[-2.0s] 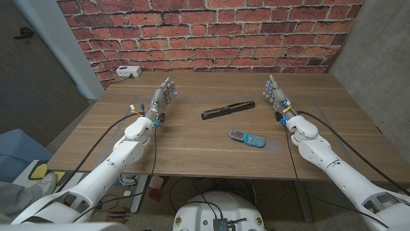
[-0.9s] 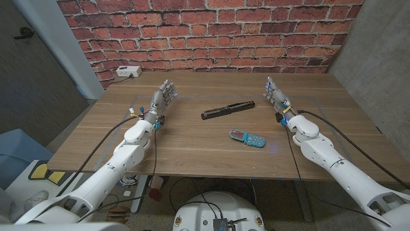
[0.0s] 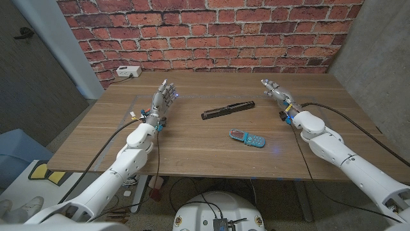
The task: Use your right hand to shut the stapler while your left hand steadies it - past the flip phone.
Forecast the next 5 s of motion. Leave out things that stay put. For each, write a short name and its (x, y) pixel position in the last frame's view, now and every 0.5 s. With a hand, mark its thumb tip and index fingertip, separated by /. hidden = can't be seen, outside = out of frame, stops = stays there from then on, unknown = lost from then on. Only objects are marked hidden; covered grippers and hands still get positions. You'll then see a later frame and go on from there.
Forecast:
right robot hand: (262, 80)/(266, 81) (256, 83)/(263, 78) (252, 87)/(258, 78) (250, 90)/(255, 79) (247, 94)/(251, 80) (245, 97)/(249, 82) (243, 100)/(244, 85) (241, 103)/(241, 88) (241, 105)/(240, 90) (241, 107)/(239, 92) (241, 108)/(238, 95)

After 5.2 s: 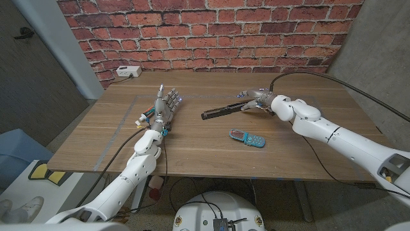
black stapler: (228, 110) (228, 110) (228, 110) (228, 110) (228, 110) (228, 110) (227, 110) (228, 105) (230, 99) (232, 94) (233, 90)
right robot hand: (242, 109)/(238, 96) (242, 110)/(238, 98) (242, 112)/(238, 101) (242, 113)/(239, 101) (242, 113)/(238, 102) (241, 112)/(237, 103) (241, 112)/(237, 103) (242, 109)/(240, 99) (245, 105)/(242, 94) (246, 100)/(245, 89) (248, 97)/(247, 85)

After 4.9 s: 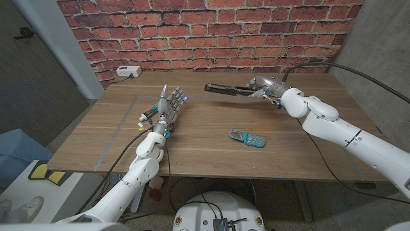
black stapler: (233, 90) (233, 89) (233, 88) (231, 87) (229, 87) (227, 87) (227, 89) (225, 90) (225, 91) stops
left robot hand: (165, 85)/(179, 88) (170, 85)/(178, 86) (174, 84)/(178, 84) (180, 86)/(179, 83) (186, 88)/(180, 81) (192, 90)/(186, 83) (197, 90)/(193, 83) (203, 92)/(200, 85) (204, 93)/(202, 85) (206, 94)/(204, 87) (207, 96)/(204, 90)
right robot hand: (248, 97)/(247, 85) (249, 96)/(247, 84) (249, 94)/(247, 83) (248, 93)/(245, 82) (247, 92)/(243, 81) (245, 92)/(242, 81) (243, 94)/(240, 83) (242, 96)/(238, 84) stops

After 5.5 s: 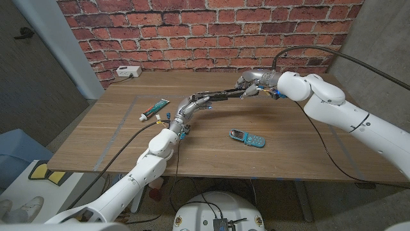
right robot hand: (241, 98)/(236, 87) (241, 98)/(236, 88) (242, 98)/(236, 88) (243, 98)/(236, 88) (243, 97)/(236, 87) (242, 95)/(238, 84) (242, 93)/(239, 81) (241, 91)/(240, 78) (246, 83)/(250, 77) (250, 77)/(257, 79) (249, 75)/(259, 87)

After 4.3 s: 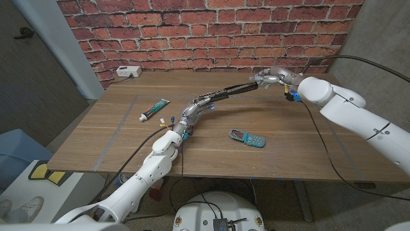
left robot hand: (209, 99)/(206, 95) (209, 99)/(205, 95) (209, 99)/(205, 95) (209, 99)/(205, 95) (209, 100)/(205, 96) (211, 101)/(207, 96) (213, 101)/(208, 96) (214, 101)/(210, 96) (217, 100)/(212, 95) (220, 98)/(215, 93) (222, 97)/(216, 92)
right robot hand: (250, 78)/(256, 76) (249, 76)/(258, 84) (247, 79)/(257, 90) (245, 85)/(256, 89) (244, 84)/(254, 81) (243, 84)/(251, 79) (243, 84)/(249, 77) (241, 84)/(248, 75) (239, 83)/(245, 73) (237, 81)/(244, 70) (234, 81)/(240, 69)

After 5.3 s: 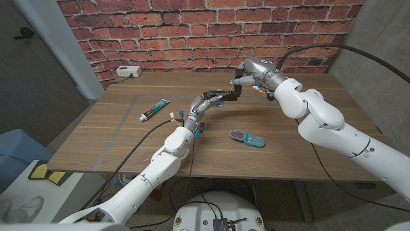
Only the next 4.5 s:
black stapler: (229, 89) (228, 89) (224, 93) (223, 95) (223, 96) (223, 95) (224, 93) (225, 93) stops
right robot hand: (231, 82)/(237, 69) (225, 82)/(231, 73) (222, 82)/(228, 75) (222, 83)/(228, 75) (222, 85)/(227, 76) (224, 89)/(228, 76) (226, 91)/(230, 76) (227, 92)/(230, 75) stops

